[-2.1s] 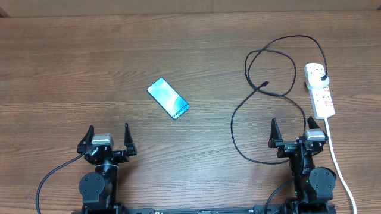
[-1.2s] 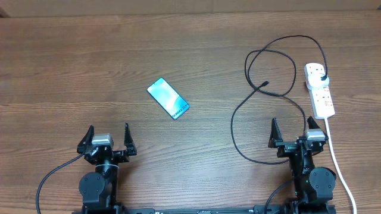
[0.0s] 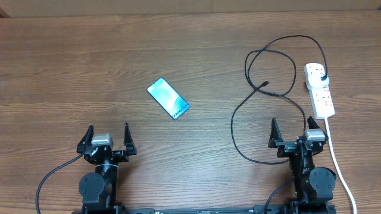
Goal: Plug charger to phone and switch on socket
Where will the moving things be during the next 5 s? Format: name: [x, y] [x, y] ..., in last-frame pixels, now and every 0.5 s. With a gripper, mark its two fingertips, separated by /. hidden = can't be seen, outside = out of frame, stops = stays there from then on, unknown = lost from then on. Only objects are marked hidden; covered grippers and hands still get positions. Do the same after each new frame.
robot's left gripper: [93, 127]/[126, 125] [91, 124]/[125, 122] [73, 106]/[113, 104] [93, 78]/[131, 84] [108, 72]/[138, 63] [129, 69]/[155, 51] [148, 101]/[170, 84] [155, 105]/[175, 87] [157, 104]/[176, 87] [158, 107]/[177, 90] [162, 109]/[181, 92]

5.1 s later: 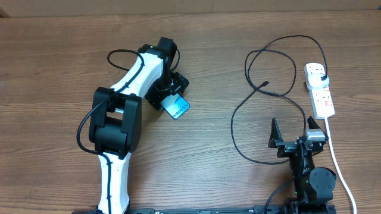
blue-screen Galaxy smartphone: [168, 98] [168, 98] [168, 98] [168, 98] [167, 98] [170, 97] [172, 97] [176, 93] [180, 85] stops
robot's left gripper: [162, 109]/[181, 92] [159, 109]/[179, 93] [159, 109]/[178, 93] [160, 107]/[176, 92] [159, 106]/[174, 94] [155, 107]/[171, 97] [161, 98]/[180, 90] [170, 101]/[187, 88] [175, 92]/[188, 75] stops
robot's right gripper: [275, 120]/[308, 118] [275, 120]/[308, 118] [275, 120]/[308, 118] [275, 120]/[308, 118] [275, 120]/[308, 118] [275, 120]/[308, 118] [275, 120]/[308, 118] [275, 120]/[308, 118] [275, 120]/[308, 118] [275, 120]/[308, 118] [263, 123]/[280, 121]

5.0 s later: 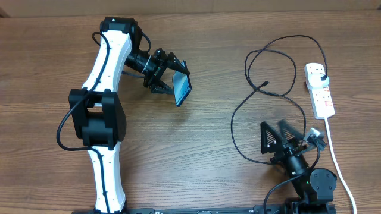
blue-screen Galaxy smartphone: [181, 84] [181, 84] [181, 83] [183, 82] [185, 79] [188, 75] [187, 77] [186, 77] stops
robot's left gripper: [177, 91]/[189, 74] [177, 91]/[189, 74] [177, 91]/[189, 74] [177, 91]/[189, 74] [182, 86]/[191, 67] [184, 83]/[193, 63] [184, 85]/[192, 65] [183, 85]/[192, 66] stops
robot's right gripper: [263, 123]/[280, 121] [257, 128]/[265, 126] [258, 127]/[268, 128] [245, 112]/[259, 125] [229, 100]/[246, 108] [207, 113]/[235, 111] [187, 104]/[216, 101] [175, 88]/[199, 88] [174, 82]/[193, 82] [176, 76]/[188, 76] [181, 77]/[185, 77]

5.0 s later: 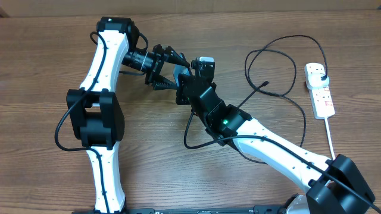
blue-screen Galaxy smartphone: [183, 77] [182, 77] [184, 78] [190, 81] [196, 84] [196, 84] [195, 85] [187, 87] [179, 89] [176, 90] [176, 90]
robot's left gripper: [180, 85]/[189, 66] [180, 85]/[188, 65] [179, 88]/[190, 64] [159, 71]/[167, 48] [129, 66]/[144, 53] [134, 86]/[149, 71] [155, 115]/[157, 88] [156, 106]/[157, 80] [173, 94]/[175, 80] [174, 91]/[175, 84] [174, 86]/[174, 81]
robot's right gripper: [181, 77]/[185, 77] [184, 77]/[185, 77] [184, 79]/[184, 79] [188, 82]/[188, 82] [209, 87]/[209, 87] [206, 82]/[206, 82] [200, 81]/[200, 81] [190, 86]/[190, 86] [186, 89]/[186, 89] [179, 90]/[179, 90] [179, 87]/[179, 89]

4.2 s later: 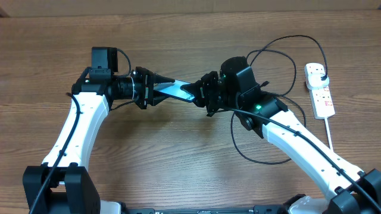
blue-screen Galaxy smartphone: [176, 90] [176, 90] [176, 90] [174, 90] [184, 93] [195, 100] [198, 103] [197, 100] [196, 94] [183, 87] [183, 87]
black charger cable: [276, 95] [276, 95] [276, 95] [276, 95] [276, 95] [276, 95] [276, 95] [277, 96] [279, 99] [280, 104] [280, 104]
robot's left gripper: [172, 93]/[173, 81] [174, 89]/[175, 84] [173, 84]/[173, 83] [167, 87]/[167, 87] [179, 87]/[180, 86] [199, 99]/[199, 98] [198, 98]/[199, 98] [198, 98]/[198, 98] [195, 87]/[195, 87] [183, 82]/[183, 81] [183, 82]/[183, 81]
robot's right gripper: [183, 90]/[183, 90] [179, 90]/[179, 90] [180, 88]/[181, 93] [214, 92]/[233, 113] [233, 97]/[255, 117] [258, 91]/[274, 104] [249, 90]/[261, 100] [249, 98]/[249, 98] [253, 102]/[253, 102] [228, 116]/[250, 117] [229, 128]/[256, 129]

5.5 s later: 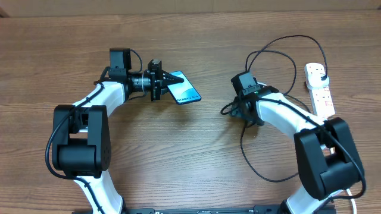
black charger cable: [280, 104] [280, 104] [280, 104] [279, 104] [274, 105] [267, 106] stops
robot's left gripper: [183, 82]/[183, 81] [183, 81]/[183, 81] [183, 81]/[183, 81] [183, 81]/[183, 81] [184, 73]/[184, 73] [184, 73]/[184, 73] [184, 74]/[184, 73] [188, 75]/[188, 75] stops
robot's right gripper: [239, 111]/[256, 116] [251, 107]/[261, 112] [250, 111]/[252, 112] [242, 108]/[242, 108] [228, 127]/[228, 127] [197, 132]/[197, 132] [196, 124]/[196, 124] [197, 126]/[197, 126] stops

